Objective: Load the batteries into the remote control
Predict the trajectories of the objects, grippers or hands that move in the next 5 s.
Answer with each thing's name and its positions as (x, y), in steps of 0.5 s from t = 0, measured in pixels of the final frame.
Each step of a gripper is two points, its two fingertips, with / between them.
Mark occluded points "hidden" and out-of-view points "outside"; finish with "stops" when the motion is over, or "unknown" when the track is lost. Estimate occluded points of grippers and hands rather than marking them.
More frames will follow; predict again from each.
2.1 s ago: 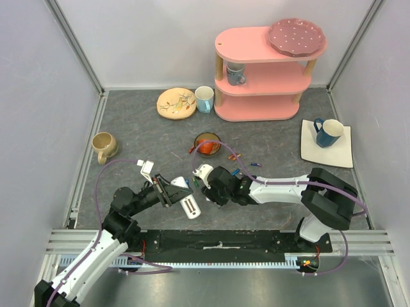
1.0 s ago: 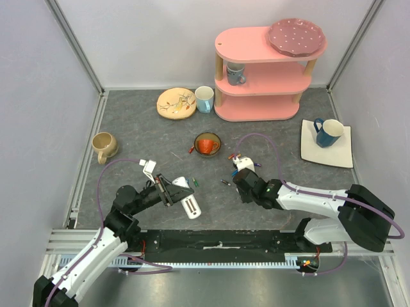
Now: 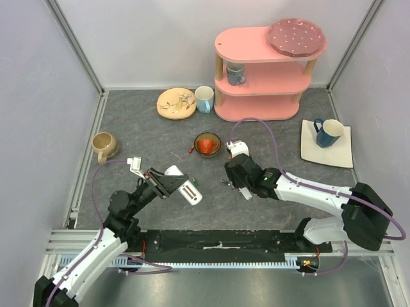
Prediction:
white remote control: (183, 185) (186, 190) (188, 195) (188, 196) (188, 196) (187, 196) stops
robot's left gripper: (187, 175)/(187, 175) (189, 178)/(190, 179) (194, 186)/(194, 187) (194, 187)/(194, 188) (192, 187)/(193, 187) (192, 187)/(192, 188) (192, 187)/(192, 188) (191, 187)/(192, 188) stops
robot's right gripper: (232, 178)/(243, 173) (241, 163)/(254, 160) (250, 162)/(265, 163) (252, 162)/(270, 164) (250, 162)/(266, 163) (251, 164)/(264, 164) (252, 163)/(261, 163) (244, 162)/(252, 159) (246, 162)/(251, 155) (245, 167)/(250, 160) (244, 169)/(251, 161)

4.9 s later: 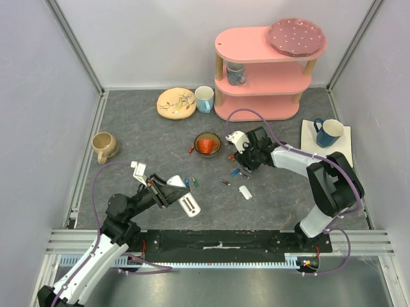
robot's right gripper: (244, 169)/(250, 161) (245, 163)/(255, 153) (242, 162)/(253, 164) (245, 164)/(254, 168) (245, 166)/(254, 169) (249, 168)/(251, 168) (249, 168)/(255, 167) (250, 166)/(252, 166) stops

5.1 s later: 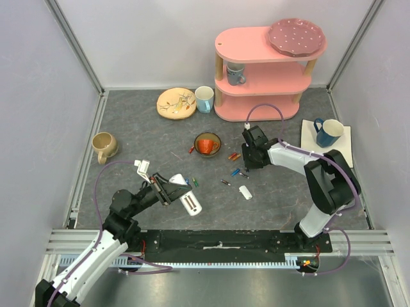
white remote control: (186, 194) (186, 194) (188, 193) (191, 184) (196, 185) stops
blue-purple battery: (247, 169) (249, 170) (250, 175) (234, 178) (212, 192) hidden hidden hidden hidden hidden hidden
robot's left gripper: (190, 185)/(191, 186) (190, 184)/(191, 185) (192, 183)/(193, 183) (195, 174)/(196, 174) (201, 175)/(202, 175) (201, 173)/(202, 173) (202, 173)/(202, 173) stops
robot's right gripper: (246, 168)/(251, 168) (249, 169)/(250, 169) (251, 173)/(251, 173) (237, 184)/(237, 184) (216, 199)/(216, 199) (210, 198)/(210, 198) (206, 194)/(206, 194) (206, 192)/(206, 192) (205, 192)/(205, 192) stops

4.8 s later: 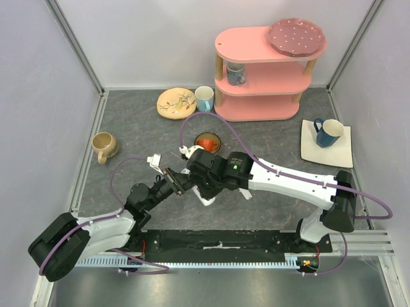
robot's right gripper: (203, 194)/(204, 193) (202, 194)/(204, 193) (201, 194)/(205, 191) (198, 192)/(204, 188) (217, 182)/(226, 176) (216, 201)/(227, 187) (206, 207)/(216, 191) (205, 210)/(213, 194) stops

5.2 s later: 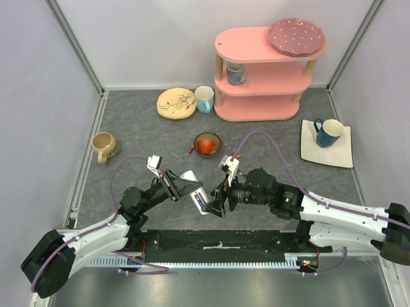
blue-purple battery: (199, 200) (199, 201) (199, 203) (199, 205) (200, 206) (199, 206) (195, 205) stops
robot's left gripper: (202, 183)/(202, 183) (202, 184)/(202, 184) (203, 185)/(202, 185) (202, 188)/(202, 188) (203, 188)/(203, 188) (203, 188)/(203, 189) (199, 187)/(199, 187) stops
robot's right gripper: (202, 207)/(211, 193) (201, 207)/(209, 194) (200, 205)/(207, 194) (200, 200)/(207, 187) (198, 201)/(206, 189) (200, 202)/(208, 191) (233, 169)/(243, 165) (242, 175)/(250, 170) (241, 176)/(247, 172) (243, 175)/(245, 174) (251, 173)/(251, 173)

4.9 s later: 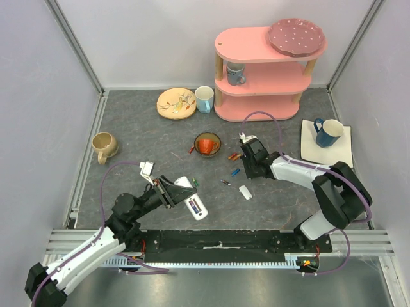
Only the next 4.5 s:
white remote control: (191, 198) (191, 198) (192, 198) (192, 198) (192, 198) (199, 197) (205, 199) (206, 196) (204, 193) (204, 193)
blue-purple battery: (194, 207) (195, 207) (195, 207) (195, 207) (195, 207) (202, 205) (208, 205) (207, 202) (207, 200) (207, 199)
dark purple battery: hidden hidden (251, 175) (251, 175) (251, 175) (250, 177) (228, 188) (211, 201) stops
robot's left gripper: (196, 188)/(196, 189) (197, 188)/(197, 189) (197, 188)/(197, 188) (197, 188)/(197, 189) (197, 188)/(197, 189) (204, 187)/(205, 187) (210, 191)/(211, 190) (210, 186)/(211, 186) (210, 184)/(210, 183) (210, 183)/(210, 182)
robot's right gripper: (250, 174)/(250, 174) (250, 174)/(255, 172) (250, 173)/(256, 172) (249, 171)/(253, 170) (249, 170)/(251, 169) (249, 163)/(249, 163) (223, 181)/(223, 181) (205, 193)/(205, 193) (207, 188)/(207, 188) (208, 188)/(208, 188)

